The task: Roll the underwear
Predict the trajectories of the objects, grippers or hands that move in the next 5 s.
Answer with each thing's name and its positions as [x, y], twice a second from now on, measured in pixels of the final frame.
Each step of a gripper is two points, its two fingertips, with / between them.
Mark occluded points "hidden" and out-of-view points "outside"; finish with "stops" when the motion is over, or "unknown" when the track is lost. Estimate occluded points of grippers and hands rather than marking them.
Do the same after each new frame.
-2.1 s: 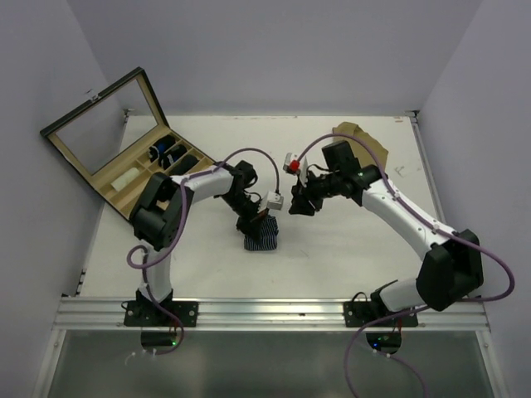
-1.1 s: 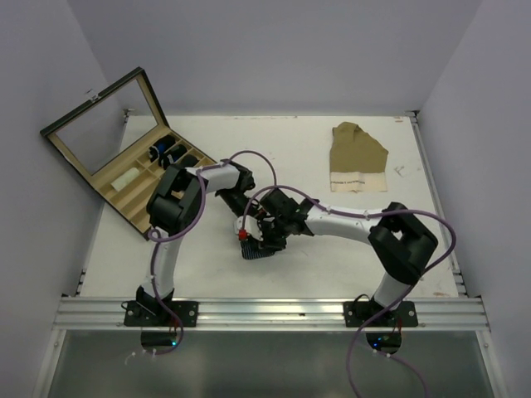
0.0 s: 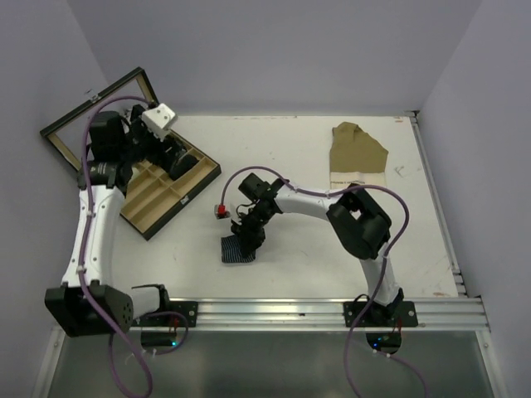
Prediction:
navy striped underwear: [238, 248] [242, 248] hidden hidden hidden [256, 243] [254, 244] [253, 245] [250, 245] [242, 243] [243, 246]
robot's left gripper: [159, 129]/[184, 150] [195, 179]/[209, 208] [236, 240]/[234, 262] [244, 246]/[243, 258] [249, 249]/[248, 256] [255, 242]/[255, 248] [255, 241]/[255, 243] [254, 243]/[254, 245] [252, 244]/[252, 246] [223, 194]/[228, 204] [218, 225]/[219, 249]
robot's right gripper: [244, 256]/[244, 253] [250, 250]/[250, 250] [251, 252]/[251, 252] [251, 252]/[252, 252] [253, 248]/[257, 248] [288, 213]/[294, 207] [280, 237]/[282, 221] [261, 252]/[260, 232] [260, 251]/[258, 242] [247, 250]/[246, 242] [245, 246]/[244, 242]

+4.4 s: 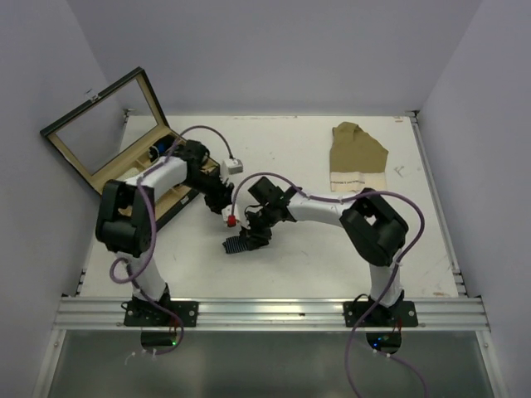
navy striped underwear: [241, 243] [243, 246] [245, 249] [246, 250] [246, 250] hidden hidden [242, 246] [236, 214] hidden hidden
robot's left gripper: [232, 207]/[235, 215] [215, 216]/[219, 238] [236, 230]/[233, 253] [242, 234]/[238, 256] [243, 223]/[241, 247] [247, 239]/[245, 261] [247, 243]/[247, 257] [248, 243]/[249, 255] [235, 219]/[239, 228] [201, 148]/[209, 156] [189, 150]/[196, 158]
robot's right gripper: [249, 249]/[247, 241] [245, 246]/[244, 242] [248, 252]/[248, 251] [249, 253]/[250, 253] [249, 253]/[250, 253] [248, 252]/[250, 253] [249, 252]/[251, 254] [250, 247]/[253, 250] [281, 191]/[291, 190] [286, 185]/[298, 179] [286, 189]/[299, 184]

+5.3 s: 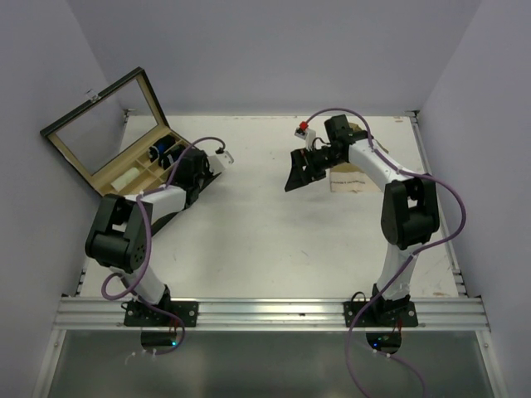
robot's left gripper: [189, 163]/[195, 171] [192, 169]/[198, 177] [194, 166]/[201, 173] [196, 170]/[202, 176] [196, 170]/[203, 176] [197, 171]/[203, 176] [195, 171]/[203, 178] [194, 170]/[203, 178] [193, 169]/[203, 178] [192, 168]/[203, 177] [192, 157]/[204, 167]

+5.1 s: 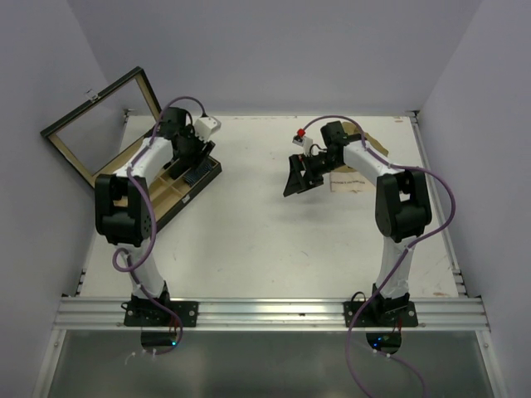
olive underwear with cream waistband: [358, 159] [358, 159] [358, 159] [342, 175] [321, 197] [300, 219] [294, 225] [294, 225] [294, 225] [294, 225] [294, 202]
robot's left gripper: [193, 155]/[204, 165] [199, 159]/[210, 169] [198, 154]/[211, 165] [208, 153]/[222, 169] [213, 176]/[226, 191] [207, 174]/[221, 188] [225, 163]/[236, 177] [269, 182]/[276, 196] [284, 181]/[290, 195] [291, 192]/[291, 194] [292, 171]/[292, 171]
robot's right gripper: [284, 195]/[297, 192] [284, 196]/[297, 193] [285, 196]/[298, 193] [317, 164]/[334, 157] [329, 179]/[332, 177] [295, 244]/[295, 242] [329, 213]/[334, 203] [329, 210]/[336, 203] [328, 209]/[332, 204] [330, 208]/[330, 208] [330, 182]/[330, 182]

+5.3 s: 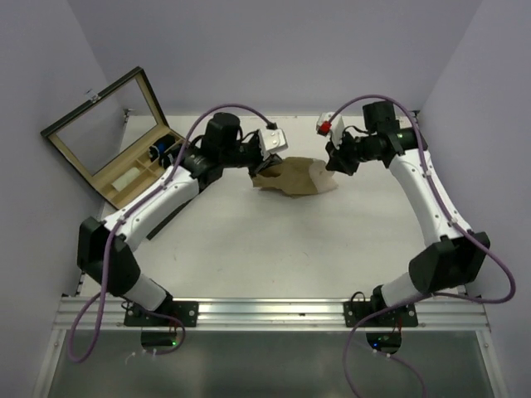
olive underwear with cream waistband: [295, 177] [299, 218] [291, 208] [286, 202] [285, 200] [295, 202] [307, 204] stops
robot's left gripper: [281, 161]/[281, 161] [265, 188]/[265, 188] [280, 164]/[280, 164] [243, 141]/[254, 151] [237, 163]/[247, 173] [240, 163]/[250, 173] [254, 163]/[263, 172] [257, 169]/[264, 174] [254, 176]/[261, 181] stops
robot's right gripper: [328, 167]/[328, 167] [336, 189]/[336, 189] [316, 172]/[316, 172] [316, 152]/[321, 148] [305, 216]/[308, 214] [326, 237]/[327, 237] [347, 188]/[349, 186] [346, 223]/[354, 224] [340, 225]/[348, 227] [336, 222]/[347, 225] [342, 225]/[342, 225]

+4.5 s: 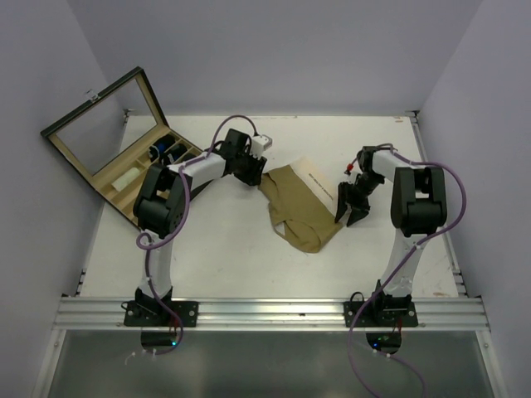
robot's left gripper: [252, 177]/[260, 182] [255, 180]/[261, 184] [262, 185]/[263, 185] [278, 168]/[283, 173] [259, 190]/[266, 195] [272, 182]/[272, 182] [272, 192]/[280, 202] [261, 209]/[267, 221] [274, 206]/[277, 210] [283, 188]/[283, 188] [297, 219]/[297, 219]

